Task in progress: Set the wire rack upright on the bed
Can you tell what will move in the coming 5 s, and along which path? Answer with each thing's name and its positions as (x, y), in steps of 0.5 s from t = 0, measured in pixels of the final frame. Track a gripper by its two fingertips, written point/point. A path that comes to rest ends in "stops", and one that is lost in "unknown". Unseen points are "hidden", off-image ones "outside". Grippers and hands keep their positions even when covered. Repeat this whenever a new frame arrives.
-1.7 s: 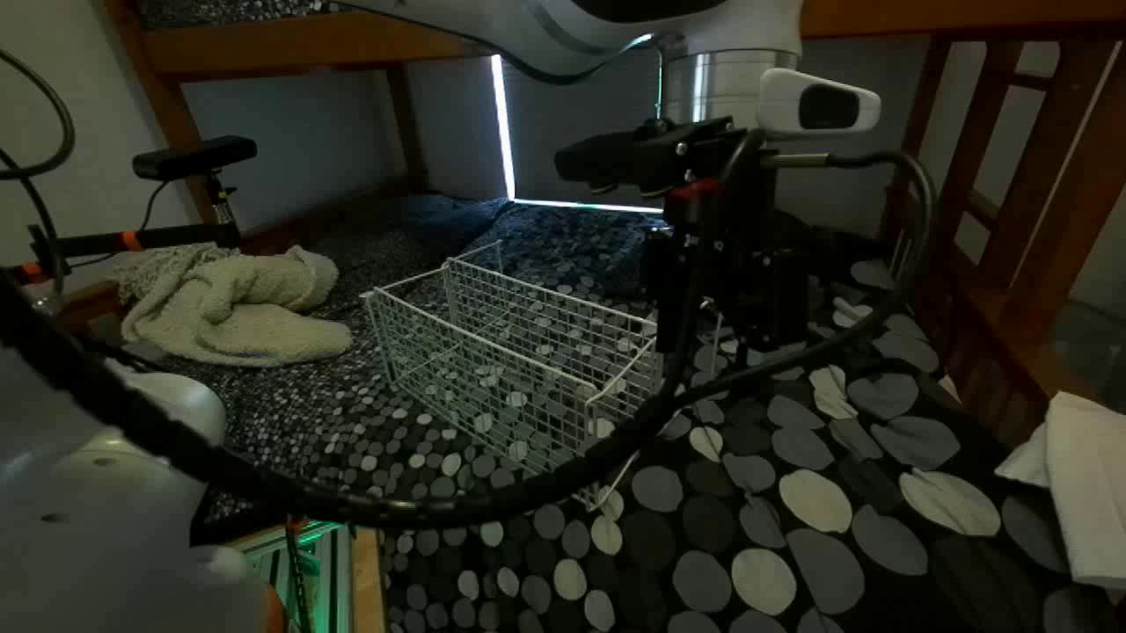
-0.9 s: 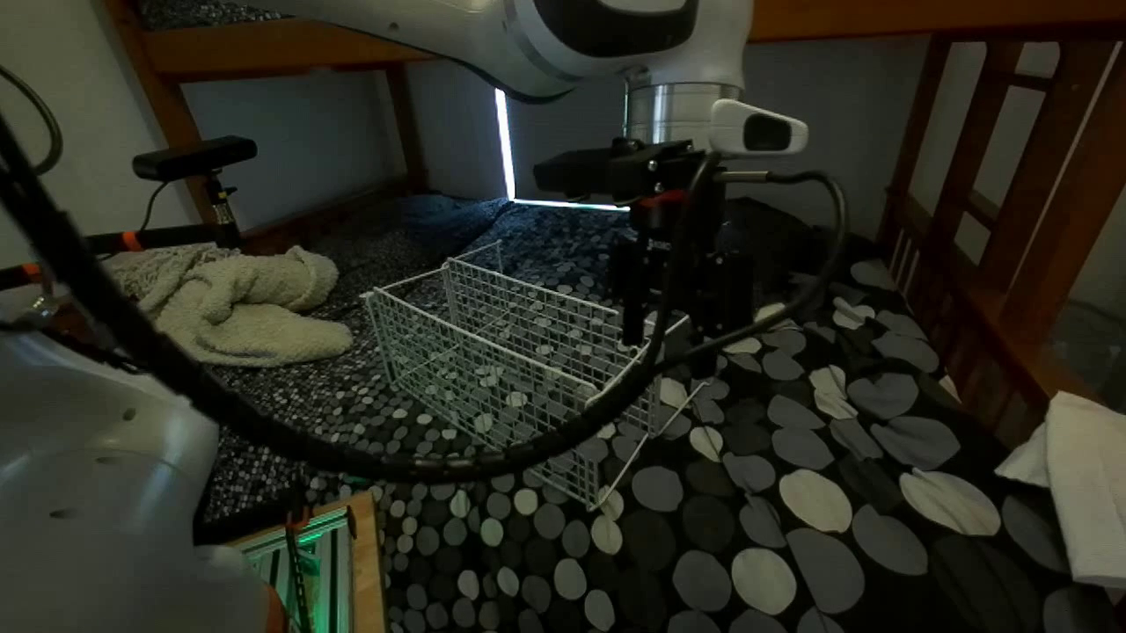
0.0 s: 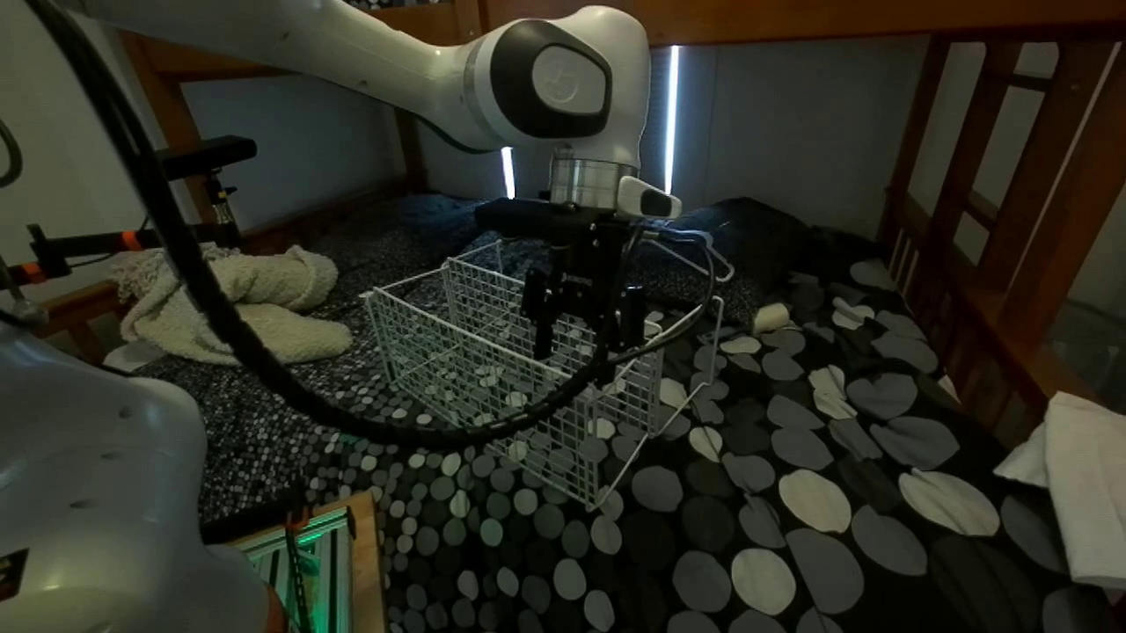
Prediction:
white wire rack: (533, 364) (533, 364) (533, 364) (533, 364) (534, 364) (534, 364) (536, 363) (544, 359) (555, 349) (562, 338) (565, 327)
gripper: (606, 384)/(547, 362) (606, 379)/(546, 358) (561, 346)/(507, 326) (545, 346)/(492, 326) (527, 360)/(475, 341) (520, 367)/(471, 354) (531, 371)/(483, 363) (552, 355)/(508, 353) (575, 332)/(533, 334) (592, 310)/(550, 314) (606, 283)/(564, 291)

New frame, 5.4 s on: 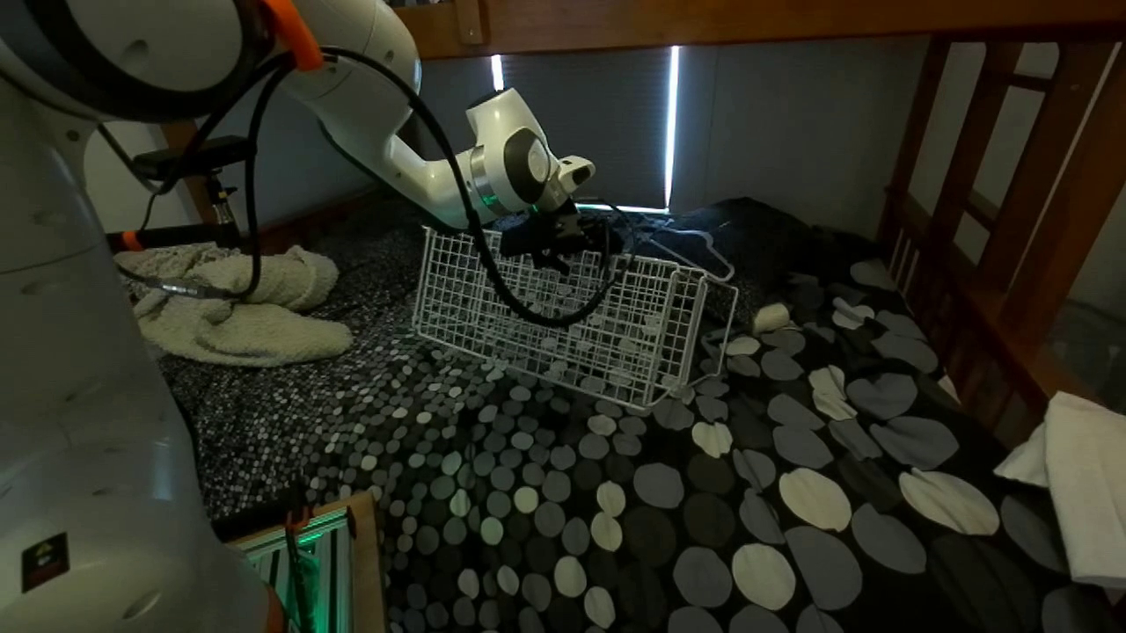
white wire rack: (568, 318) (568, 310) (565, 306) (569, 298) (573, 285) (575, 280) (571, 276) (563, 275) (556, 283) (569, 283) (582, 283)
gripper: (610, 273)/(572, 281) (611, 265)/(574, 272) (598, 261)/(559, 264) (605, 252)/(568, 255) (622, 231)/(580, 240) (625, 232)/(590, 238) (612, 224)/(580, 227) (583, 213)/(555, 211) (577, 215)/(552, 209) (601, 216)/(576, 214) (628, 217)/(597, 218)

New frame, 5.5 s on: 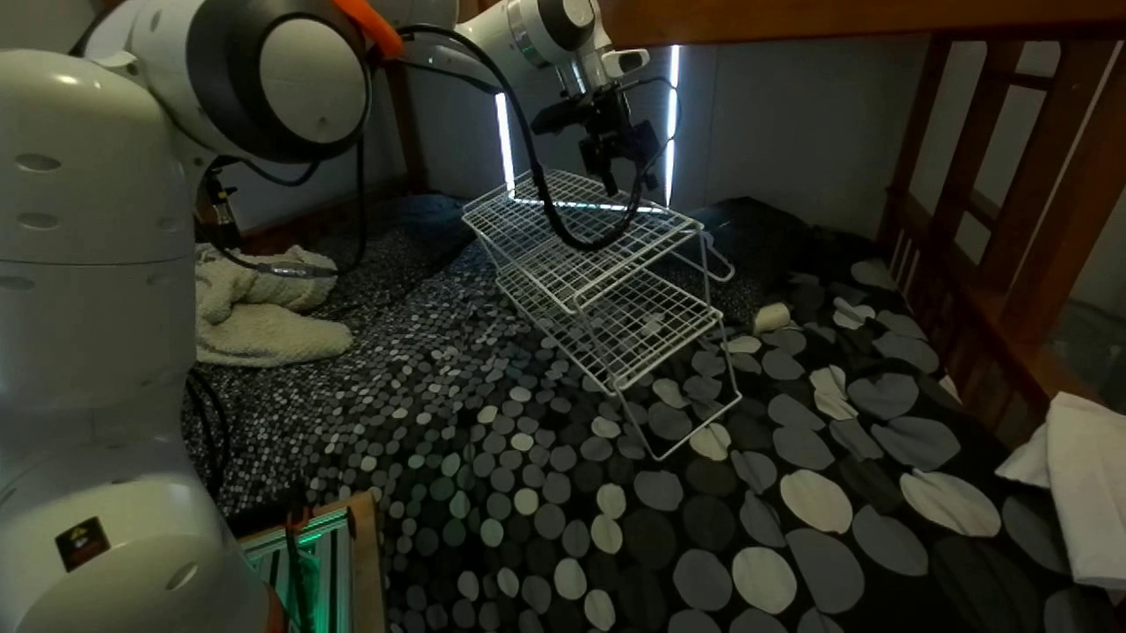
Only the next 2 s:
white wire rack: (595, 283) (622, 286) stops
gripper: (655, 189)/(618, 195) (668, 192)/(631, 199) (645, 178)/(609, 184) (594, 132)/(557, 140) (567, 94)/(529, 109)

